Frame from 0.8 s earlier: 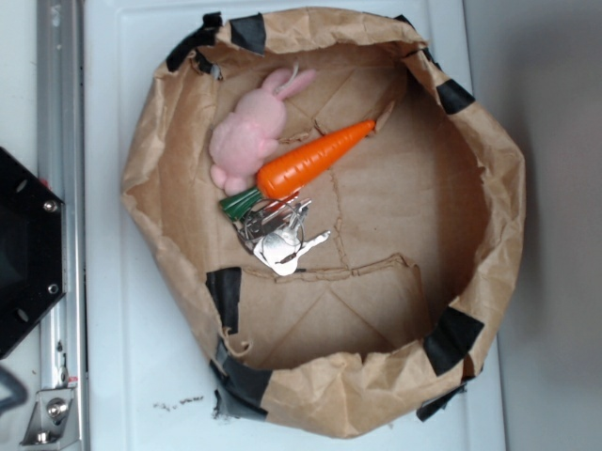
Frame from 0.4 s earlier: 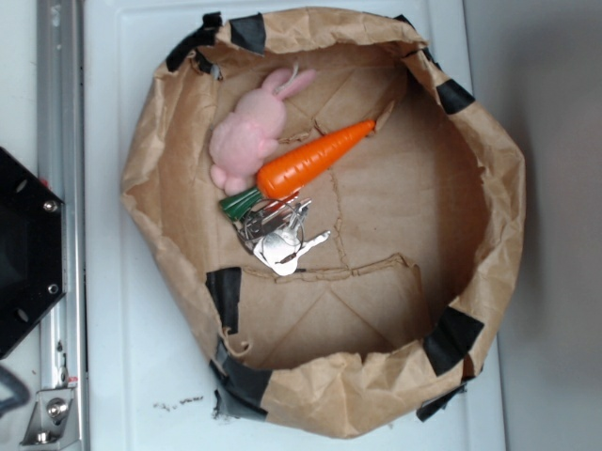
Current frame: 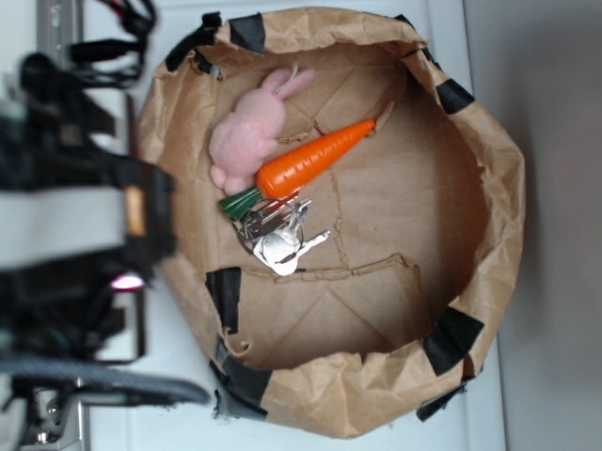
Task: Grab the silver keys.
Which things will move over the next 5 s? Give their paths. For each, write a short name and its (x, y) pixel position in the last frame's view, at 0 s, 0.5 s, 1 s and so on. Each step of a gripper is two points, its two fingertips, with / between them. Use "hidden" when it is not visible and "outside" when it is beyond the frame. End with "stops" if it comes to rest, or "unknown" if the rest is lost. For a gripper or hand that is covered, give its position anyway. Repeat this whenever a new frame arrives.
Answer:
robot's right gripper: (134, 194)/(126, 330) (282, 207)/(230, 311) (357, 200)/(288, 279) (366, 208)/(293, 275) (364, 207)/(294, 270) (358, 218)/(286, 269) (353, 232)/(280, 269) (342, 237)/(268, 271) (328, 230)/(256, 260) (301, 236)/(262, 254) (279, 243)/(259, 251)

